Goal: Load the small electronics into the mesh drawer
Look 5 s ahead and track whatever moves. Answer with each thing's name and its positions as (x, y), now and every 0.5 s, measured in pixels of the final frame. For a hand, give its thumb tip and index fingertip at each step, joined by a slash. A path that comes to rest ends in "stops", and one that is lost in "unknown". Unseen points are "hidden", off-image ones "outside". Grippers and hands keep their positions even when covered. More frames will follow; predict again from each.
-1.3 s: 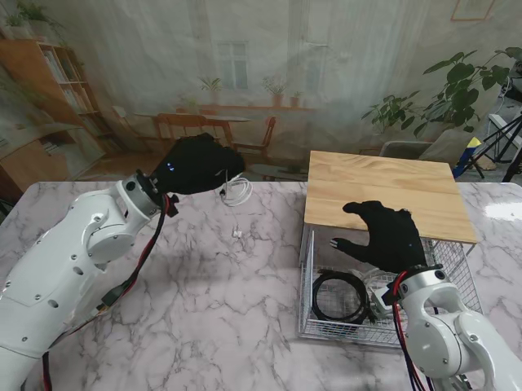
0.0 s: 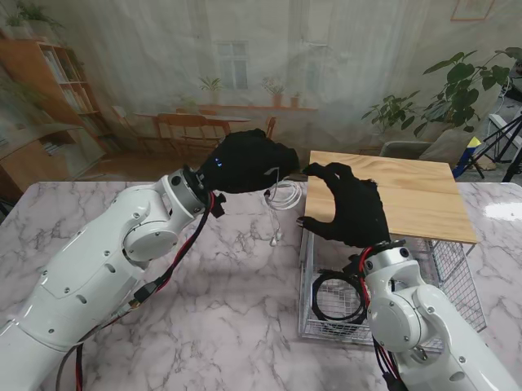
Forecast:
white coiled earphones: (282, 200) (286, 199) (291, 202) (298, 207) (311, 208) (348, 213) (363, 241) (367, 266) (366, 275) stops
left hand: (281, 172)/(297, 168) (285, 171)/(302, 166) (290, 173)/(306, 169) (292, 178)/(310, 171) (278, 183)/(298, 153) (252, 185)/(263, 156) (234, 196)/(238, 175) (228, 204)/(231, 185) (228, 206)/(231, 188) (226, 208)/(229, 190) (222, 211)/(225, 192)
right hand: (297, 221)/(303, 171) (292, 227)/(292, 183) (292, 218)/(290, 196) (298, 212)/(296, 202) (314, 211)/(313, 201) (351, 215)/(350, 207) (366, 243)/(364, 234) (367, 269)/(368, 255) (366, 278)/(378, 246) (349, 292)/(361, 266) (340, 318)/(355, 294)

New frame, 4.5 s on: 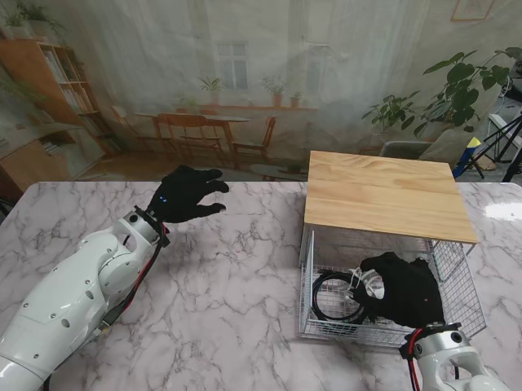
white coiled earphones: (366, 275) (366, 275) (366, 275) (366, 275) (365, 268) (365, 254) (364, 243) (364, 234) hidden hidden hidden
wire mesh drawer: (387, 288) (387, 288) (387, 288) (387, 288) (384, 279) (383, 264) (381, 252) (379, 240) (378, 232) stops
black coiled cable: (339, 297) (339, 297) (339, 297) (339, 297) (337, 286) (338, 270) (338, 257) (339, 245) (339, 237) stops
white power adapter with cord: (390, 293) (390, 293) (390, 293) (390, 293) (389, 284) (387, 269) (386, 256) (384, 245) hidden hidden (383, 235)
left hand: (226, 209)/(229, 190) (222, 211)/(225, 192) (218, 213)/(221, 195) (218, 214)/(221, 196) (219, 215)/(222, 197) (220, 216)/(223, 198) (221, 216)/(224, 199) (222, 217)/(225, 199) (223, 217)/(226, 199) (224, 216)/(228, 198) (230, 209)/(233, 191)
right hand: (348, 292)/(360, 266) (340, 319)/(355, 294) (336, 340)/(351, 310) (349, 331)/(350, 314) (347, 319)/(346, 303) (349, 299)/(347, 284) (350, 283)/(348, 268) (352, 268)/(349, 253) (352, 260)/(351, 243) (341, 266)/(345, 243) (313, 260)/(318, 236)

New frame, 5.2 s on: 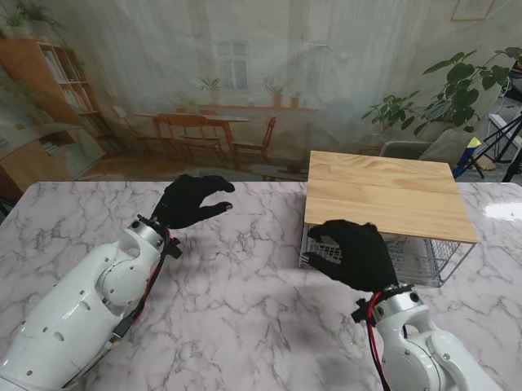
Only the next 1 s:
left hand: (232, 206)/(235, 189) (233, 228)/(237, 213) (225, 234)/(227, 220)
right hand: (302, 257)/(308, 234) (287, 231)/(290, 211) (290, 229)/(292, 213)

